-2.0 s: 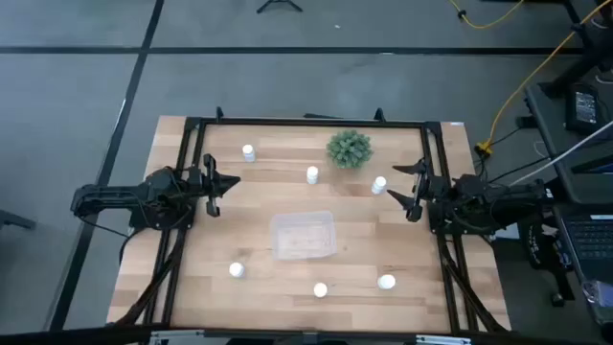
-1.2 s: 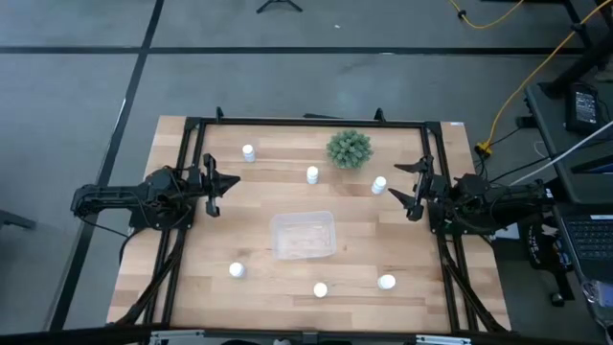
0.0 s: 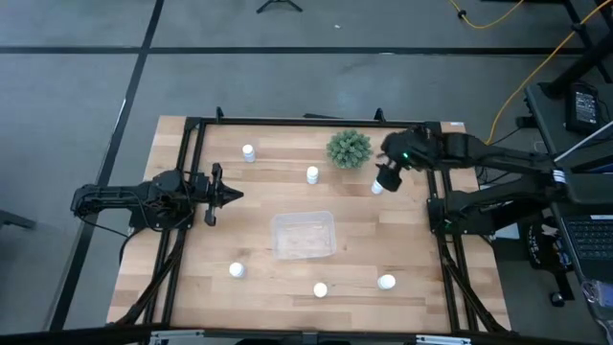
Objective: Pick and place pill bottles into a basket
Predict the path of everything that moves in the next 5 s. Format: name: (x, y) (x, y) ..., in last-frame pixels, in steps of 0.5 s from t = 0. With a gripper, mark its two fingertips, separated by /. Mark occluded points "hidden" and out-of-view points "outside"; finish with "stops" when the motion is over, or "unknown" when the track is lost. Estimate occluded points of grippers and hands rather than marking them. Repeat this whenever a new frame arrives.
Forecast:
white pill bottle: (378, 185) (378, 185) (378, 185) hidden (378, 185) (378, 185) (378, 185) (378, 185) (375, 184) (370, 189) (361, 196)
robot's right gripper: (376, 165)/(388, 146) (380, 163)/(394, 147) (377, 171)/(390, 155) (373, 181)/(385, 164) (378, 188)/(389, 172) (374, 191)/(385, 176) (374, 192)/(385, 177) (375, 191)/(384, 178) (374, 187)/(379, 180) (370, 192)/(374, 185) (362, 197)/(366, 189)

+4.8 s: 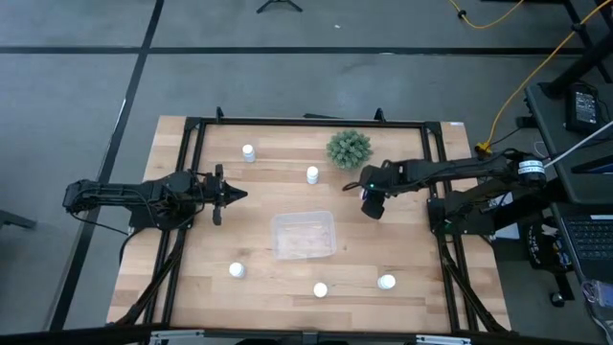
white pill bottle: (366, 194) (352, 199) (329, 218) hidden hidden hidden hidden hidden hidden hidden (318, 227)
robot's left gripper: (248, 194)/(248, 194) (248, 194)/(248, 194) (248, 194)/(248, 194) (248, 196)/(248, 196) (248, 198)/(248, 198) (248, 198)/(248, 198) (248, 198)/(248, 198) (248, 198)/(248, 198) (248, 199)/(248, 199) (247, 194)/(247, 194) (241, 181)/(240, 188)
robot's right gripper: (367, 196)/(371, 188) (356, 202)/(359, 192) (335, 222)/(335, 212) (323, 235)/(322, 225) (318, 234)/(317, 225) (321, 231)/(319, 220) (318, 235)/(316, 219) (315, 237)/(313, 218) (325, 235)/(323, 215) (342, 214)/(343, 194) (340, 217)/(342, 197)

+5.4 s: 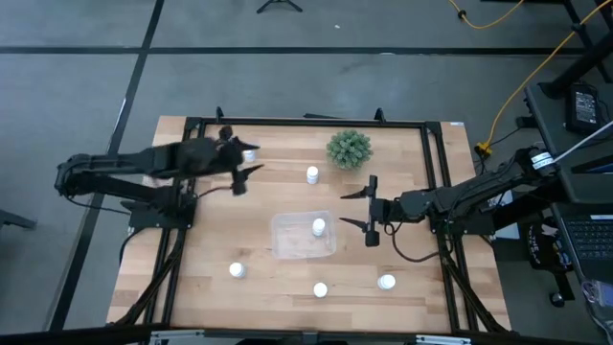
robot's left gripper: (259, 148)/(263, 164) (241, 143)/(248, 157) (241, 136)/(249, 149) (244, 137)/(250, 149) (244, 143)/(251, 154) (238, 140)/(249, 152) (241, 146)/(252, 158) (244, 149)/(252, 160) (249, 154)/(254, 161) (258, 165)/(261, 173) (265, 168)/(267, 176)

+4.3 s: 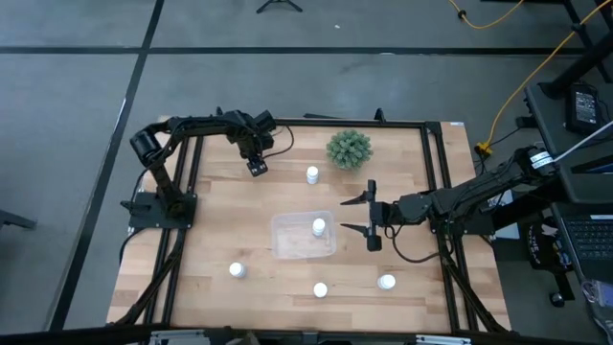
white pill bottle: hidden hidden hidden (275, 213) (282, 221) (288, 230) (292, 236) (287, 232) (284, 229) stops
robot's left gripper: (254, 160)/(258, 168) (263, 168)/(265, 176) (268, 179)/(269, 189) (281, 212)/(279, 223) (292, 223)/(288, 234) (290, 227)/(286, 237) (290, 231)/(285, 241) (286, 226)/(282, 235) (282, 223)/(279, 233) stops

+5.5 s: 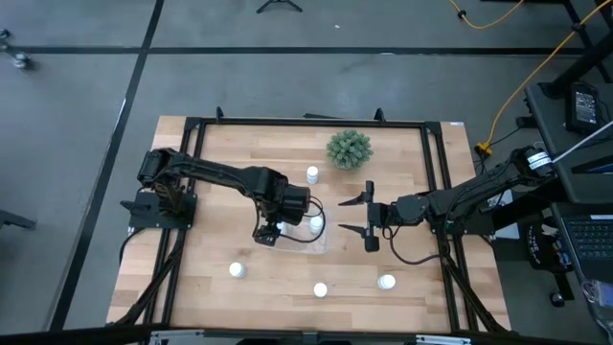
robot's left gripper: (281, 219)/(276, 234) (279, 210)/(271, 227) (269, 171)/(264, 193) (268, 149)/(268, 171) (243, 128)/(249, 148) (249, 158)/(254, 175) (255, 169)/(258, 187) stops
robot's right gripper: (338, 226)/(338, 206) (338, 226)/(338, 206) (338, 227)/(338, 207) (338, 227)/(338, 207) (338, 227)/(338, 208) (337, 226)/(336, 206) (335, 214)/(335, 194) (333, 197)/(334, 178) (333, 181)/(335, 162) (334, 161)/(338, 143) (333, 165)/(335, 146)

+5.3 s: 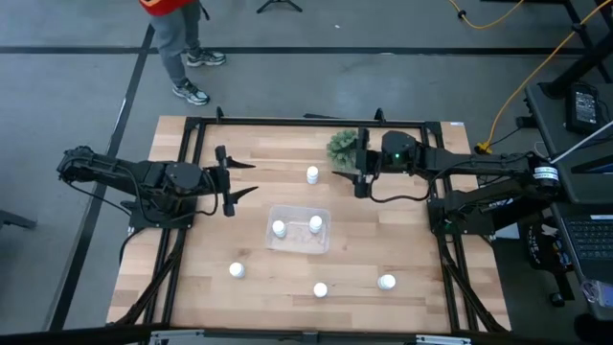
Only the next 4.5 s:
robot's left gripper: (255, 167)/(258, 186) (256, 170)/(258, 189) (255, 170)/(259, 187) (249, 157)/(257, 173) (234, 128)/(248, 142) (232, 124)/(246, 137) stops
robot's right gripper: (332, 171)/(333, 152) (331, 172)/(332, 152) (331, 181)/(329, 162) (333, 165)/(338, 146) (314, 169)/(323, 153) (313, 176)/(322, 160) (310, 178)/(319, 163) (308, 182)/(316, 166) stops

